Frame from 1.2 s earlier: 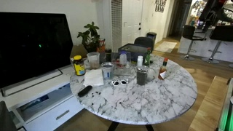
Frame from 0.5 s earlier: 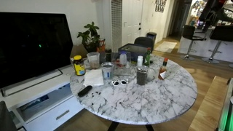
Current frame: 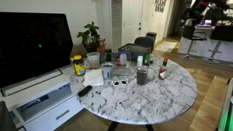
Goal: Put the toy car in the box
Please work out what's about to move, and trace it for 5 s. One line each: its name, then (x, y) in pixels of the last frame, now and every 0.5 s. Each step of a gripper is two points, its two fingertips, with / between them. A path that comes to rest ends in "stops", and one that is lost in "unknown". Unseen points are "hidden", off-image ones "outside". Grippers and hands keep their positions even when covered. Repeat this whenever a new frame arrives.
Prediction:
small toy car: (151, 62) (151, 62) (151, 62) (151, 62) (151, 62) (151, 62) (151, 62) (151, 62) (151, 62) (152, 60) (151, 55)
gripper: (189, 31)/(181, 28) (175, 40)/(165, 39) (167, 47)/(158, 46) (166, 50)/(157, 49) (164, 51)/(155, 49) (161, 55)/(153, 54) (159, 59)/(151, 58) (156, 61)/(151, 60) (155, 63)/(151, 62) (154, 62)/(152, 62) (157, 53)/(154, 53)

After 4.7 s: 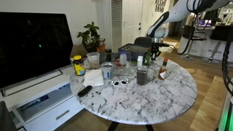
small toy car: (153, 60) (151, 52) (149, 44) (148, 41) (146, 42) (145, 45) (146, 47) (147, 48) (147, 49) hidden hidden
gripper: (155, 60)/(152, 60) (157, 49)/(155, 49) (152, 42)/(149, 42) (149, 42)/(147, 42) (148, 42)/(146, 42) (148, 46)/(146, 47) (148, 48)/(146, 49) (149, 48)/(148, 49) (150, 48)/(148, 49) (151, 47)/(148, 50) (150, 43)/(145, 45)

